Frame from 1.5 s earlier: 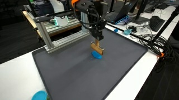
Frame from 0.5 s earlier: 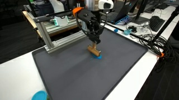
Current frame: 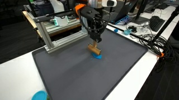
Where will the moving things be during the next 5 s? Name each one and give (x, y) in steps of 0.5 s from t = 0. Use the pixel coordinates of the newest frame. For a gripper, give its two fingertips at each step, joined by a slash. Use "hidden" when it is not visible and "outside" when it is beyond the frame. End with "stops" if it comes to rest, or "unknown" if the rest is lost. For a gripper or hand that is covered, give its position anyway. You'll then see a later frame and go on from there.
wooden roller: (95, 48) (95, 50) (95, 51) (95, 52) (95, 53) (95, 53) (96, 53) (96, 53) stops
gripper: (97, 37)/(93, 35) (100, 38)/(95, 35) (99, 42)/(94, 39) (98, 43)/(94, 39) (96, 44)/(92, 40) (95, 44)/(92, 41) (95, 45)/(92, 41) (96, 44)/(93, 40) stops

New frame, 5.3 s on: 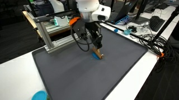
wooden roller: (98, 52) (99, 52) (100, 51) (102, 50) (106, 42) (103, 49) (101, 53) (99, 50) (97, 47) (98, 38) (98, 32)
gripper: (97, 44)/(94, 40) (98, 44)/(95, 40) (99, 43)/(96, 39) (102, 42)/(99, 38) (107, 31)/(103, 28) (100, 40)/(97, 36) (98, 44)/(96, 40) (89, 45)/(88, 41) (90, 43)/(89, 39) (99, 22)/(97, 20) (98, 12)/(98, 10)

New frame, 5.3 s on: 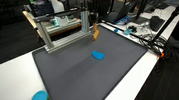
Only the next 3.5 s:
wooden roller: (95, 33) (91, 32) (88, 29) (83, 22) (80, 22) (78, 22) stops
gripper: (93, 18)/(95, 16) (88, 19)/(91, 18) (85, 15)/(89, 14) (80, 5)/(85, 5) (76, 8)/(81, 8) (74, 8)/(79, 7) (72, 7)/(79, 6) outside

